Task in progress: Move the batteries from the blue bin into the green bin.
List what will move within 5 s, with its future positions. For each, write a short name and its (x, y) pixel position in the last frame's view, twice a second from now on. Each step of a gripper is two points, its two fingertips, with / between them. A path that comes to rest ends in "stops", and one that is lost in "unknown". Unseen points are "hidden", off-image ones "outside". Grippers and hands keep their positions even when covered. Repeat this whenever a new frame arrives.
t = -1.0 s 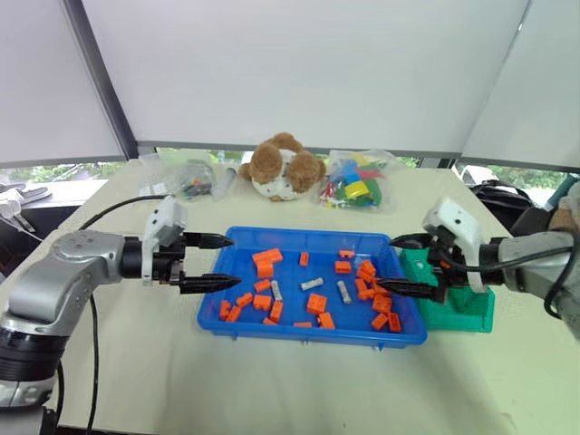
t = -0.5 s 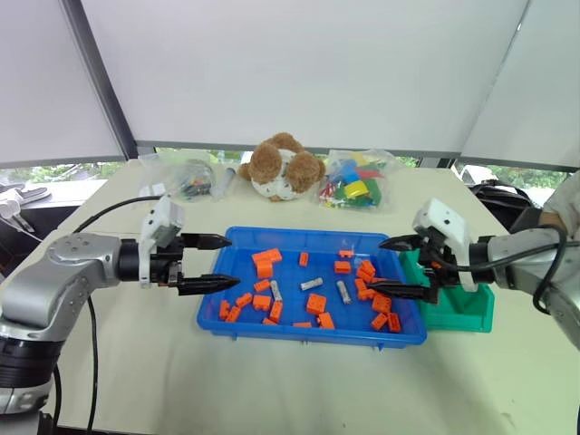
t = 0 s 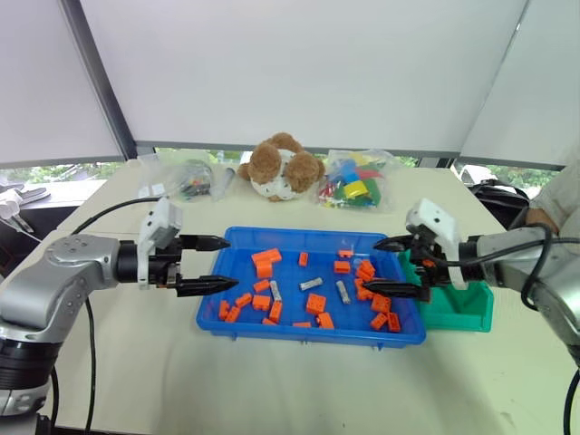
grey battery: (275, 291) (275, 291) (276, 291) (276, 291) (278, 291) (386, 269) (440, 293) (444, 301) hidden hidden (444, 301)
grey battery: (310, 284) (310, 284) hidden hidden hidden hidden (310, 284) (310, 284) (310, 283) (310, 283) (350, 221)
left gripper: (231, 244)/(239, 282) (230, 237)/(239, 275) (230, 237)/(240, 274) (229, 237)/(241, 274) (230, 237)/(242, 275) (237, 244)/(247, 281) (242, 247)/(251, 285) (242, 246)/(251, 283) stops
right gripper: (372, 246)/(362, 285) (304, 246)/(287, 273) (289, 257)/(279, 286) (274, 269)/(270, 298) (275, 284)/(283, 304) (385, 266)/(384, 278) (435, 235)/(415, 265) (363, 243)/(343, 271) (325, 262)/(313, 288) (312, 275)/(305, 288) (351, 220)/(347, 227)

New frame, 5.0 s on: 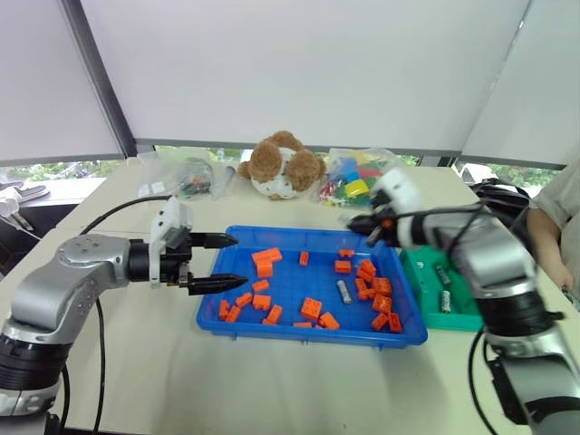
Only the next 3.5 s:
grey battery: (444, 301) (444, 301) (456, 304) hidden hidden hidden hidden (459, 304)
grey battery: (350, 221) (433, 290) hidden hidden hidden hidden hidden (429, 286)
grey battery: (343, 292) (343, 292) (343, 292) (341, 290) (338, 286) (359, 258) (399, 273) (432, 285)
right gripper: (351, 220)/(347, 227) (449, 244)/(430, 273) (386, 242)/(364, 271) (359, 261)/(340, 283) (347, 273)/(337, 287) (366, 251)/(358, 260) (414, 241)/(394, 259) (440, 225)/(414, 256)

